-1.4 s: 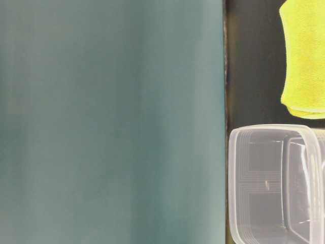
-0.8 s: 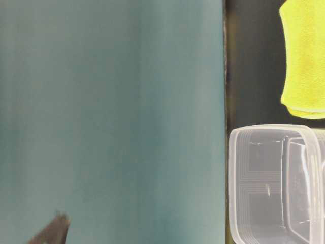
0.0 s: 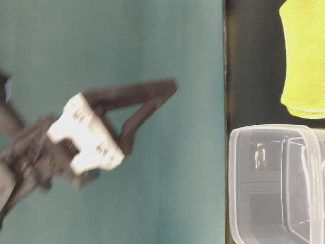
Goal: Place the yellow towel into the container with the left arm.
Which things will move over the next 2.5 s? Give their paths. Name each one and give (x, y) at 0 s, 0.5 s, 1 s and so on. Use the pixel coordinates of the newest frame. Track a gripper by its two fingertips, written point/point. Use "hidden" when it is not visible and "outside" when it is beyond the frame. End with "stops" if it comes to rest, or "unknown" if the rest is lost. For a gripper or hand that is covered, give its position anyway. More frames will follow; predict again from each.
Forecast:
yellow towel: (309, 57) (311, 55) (313, 53) (307, 50) (179, 108) (199, 180)
black and white robot gripper: (173, 80)/(177, 88) (232, 61)/(234, 69) (290, 41)/(291, 50) (309, 32)/(309, 39) (165, 104)/(165, 108) (180, 174)/(181, 180)

